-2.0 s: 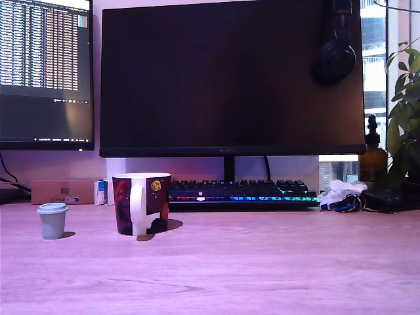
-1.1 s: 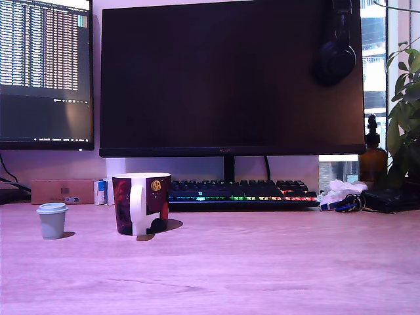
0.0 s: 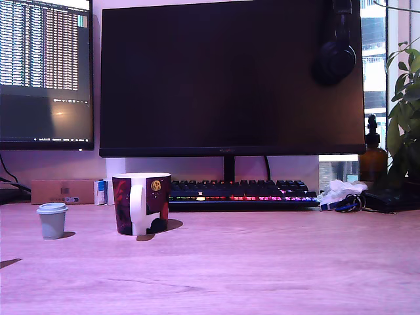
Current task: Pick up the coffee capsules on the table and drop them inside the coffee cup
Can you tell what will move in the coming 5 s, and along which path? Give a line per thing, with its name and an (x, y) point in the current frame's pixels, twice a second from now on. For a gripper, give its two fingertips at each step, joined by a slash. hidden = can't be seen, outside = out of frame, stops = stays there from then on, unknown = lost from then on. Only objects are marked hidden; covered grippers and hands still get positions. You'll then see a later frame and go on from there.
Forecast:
gripper: outside outside outside (1, 203)/(1, 203) (1, 217)/(2, 217) outside/(9, 214) outside/(19, 212) outside/(25, 220) (14, 235)/(49, 232) (34, 235)/(65, 233) (46, 226)/(77, 224)

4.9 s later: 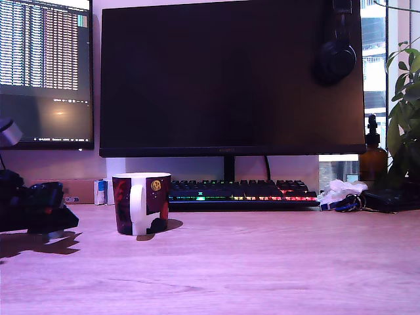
blue-grey coffee capsule: (53, 220) (53, 220) (53, 220) (59, 210) (90, 162) (112, 153) (130, 154) (133, 137) (131, 136) (127, 146) hidden
gripper: (46, 226)/(76, 224) (51, 228)/(72, 227) (59, 229)/(71, 228) (63, 227)/(75, 225) (98, 162)/(107, 158) (137, 150)/(146, 145) (148, 172)/(157, 169) (139, 145)/(149, 142) (137, 150)/(147, 147) (135, 155)/(146, 152) (133, 150)/(150, 145)

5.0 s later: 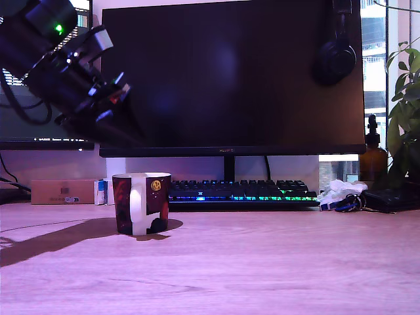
gripper: (133, 150)/(150, 145) (139, 143)/(139, 143) (125, 115)/(125, 115) (90, 138)/(91, 138) (66, 97)/(67, 97) (59, 88)/(59, 88) (48, 88)/(48, 88) (28, 138)/(28, 138) (34, 135)/(38, 133) (47, 177)/(79, 166) (53, 190)/(86, 183)

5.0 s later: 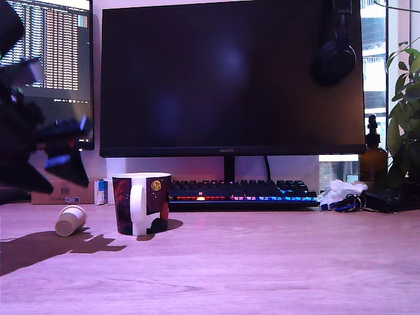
beige coffee capsule: (70, 220) (70, 220) (67, 220) (60, 220) (58, 219) (64, 206) (78, 159) (107, 127) (133, 120) (137, 138) (137, 143)
gripper: (53, 193)/(86, 186) (57, 211)/(89, 206) (48, 229)/(80, 226) (50, 230)/(72, 228) (53, 228)/(69, 227) (59, 223)/(75, 222) (76, 166)/(90, 163) (107, 135)/(119, 130) (133, 127)/(145, 123) (136, 152)/(148, 149) (135, 153)/(147, 150)

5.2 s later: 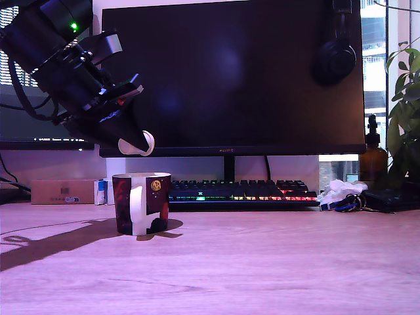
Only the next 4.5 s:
gripper: (135, 153)/(147, 150) (134, 156)/(146, 153) (124, 161)/(151, 154) (134, 159)/(144, 156) (124, 110)/(125, 110) (85, 93)/(85, 93) (32, 90)/(32, 90) outside outside outside

